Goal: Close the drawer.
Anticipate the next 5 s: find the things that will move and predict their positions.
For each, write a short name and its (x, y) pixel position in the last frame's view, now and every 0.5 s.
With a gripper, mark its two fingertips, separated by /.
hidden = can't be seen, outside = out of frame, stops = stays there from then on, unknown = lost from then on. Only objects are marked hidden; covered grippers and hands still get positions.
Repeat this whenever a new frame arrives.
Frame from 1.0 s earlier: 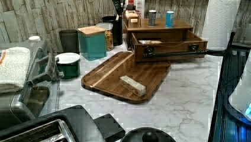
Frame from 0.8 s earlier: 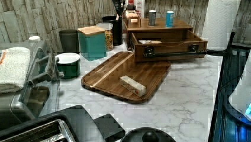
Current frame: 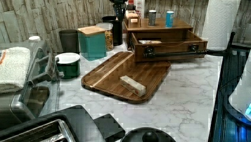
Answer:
wooden drawer with black handle: (166, 46) (166, 46) (166, 46) (166, 46) (165, 46) (165, 46) (165, 46) (163, 43) (160, 39) (157, 36) (156, 35)
black robot gripper: (121, 22)/(120, 22) (118, 33)/(116, 32) (124, 49)/(123, 48) (145, 64)/(144, 63) (159, 68)/(157, 66) (167, 66)/(166, 64) (175, 64)/(174, 62) (175, 60)/(174, 59) (169, 56)/(168, 54) (163, 51)/(162, 50) (161, 50)/(160, 49)

